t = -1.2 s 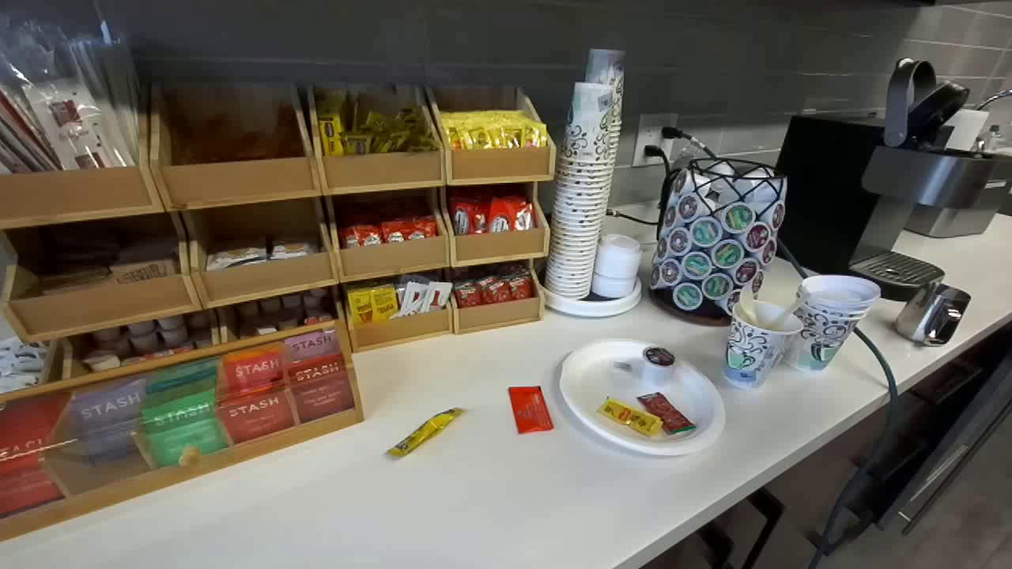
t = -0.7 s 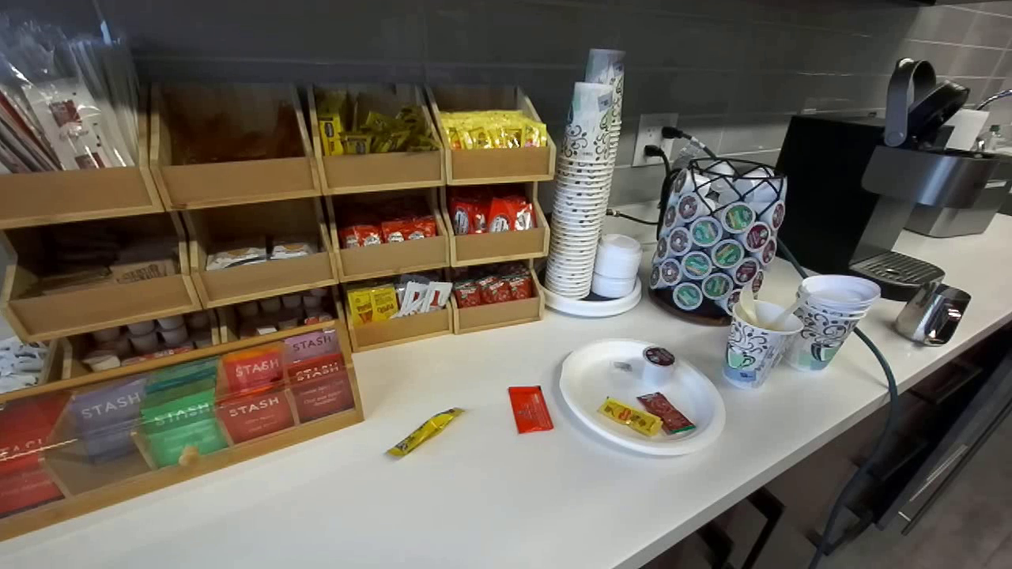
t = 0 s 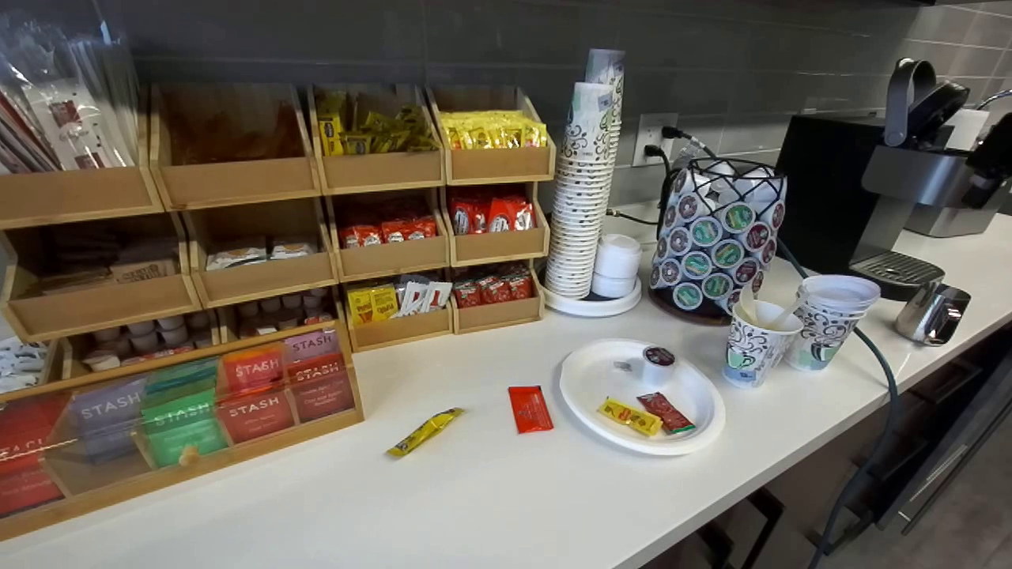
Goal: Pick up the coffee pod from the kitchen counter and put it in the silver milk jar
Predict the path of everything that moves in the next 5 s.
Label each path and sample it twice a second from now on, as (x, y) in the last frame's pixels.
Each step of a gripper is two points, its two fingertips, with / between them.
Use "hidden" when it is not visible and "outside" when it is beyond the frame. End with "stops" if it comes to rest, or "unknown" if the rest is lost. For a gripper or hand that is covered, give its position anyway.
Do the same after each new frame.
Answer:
gripper: outside/(973, 207) (987, 183)/(922, 185) (976, 202)/(920, 205) (921, 261)/(879, 269) (899, 272)/(860, 284) (892, 284)/(855, 291) (888, 293)/(851, 297) (872, 298)/(846, 301) (870, 294)/(839, 298) (863, 291)/(842, 295) (902, 232)/(880, 235)

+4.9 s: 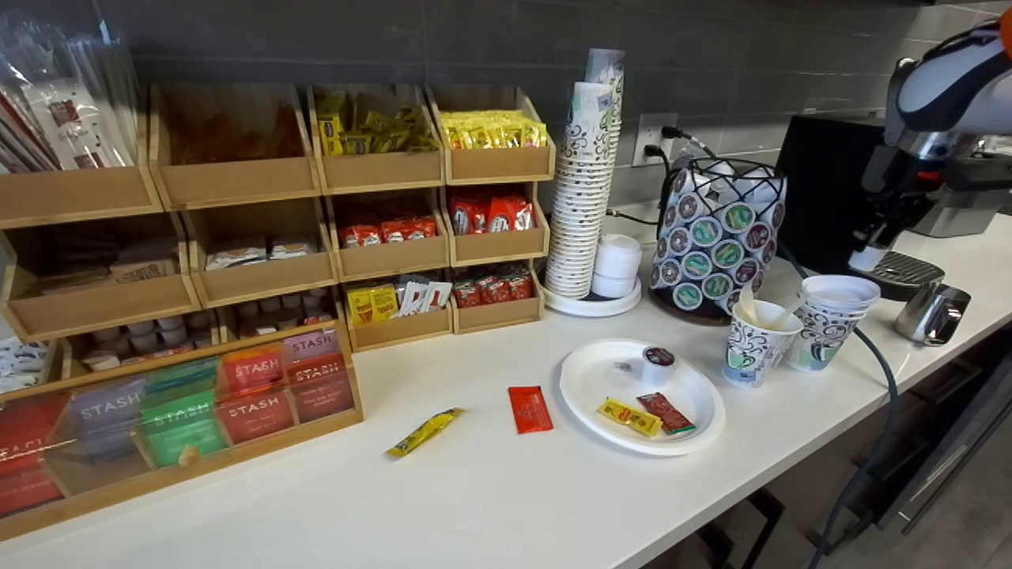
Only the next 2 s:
white coffee pod: (866, 256) (957, 233) (960, 262) (957, 276) (941, 297)
gripper: (879, 248)/(858, 251) (976, 223)/(946, 226) (979, 254)/(944, 255) (980, 267)/(943, 267) (991, 269)/(931, 269)

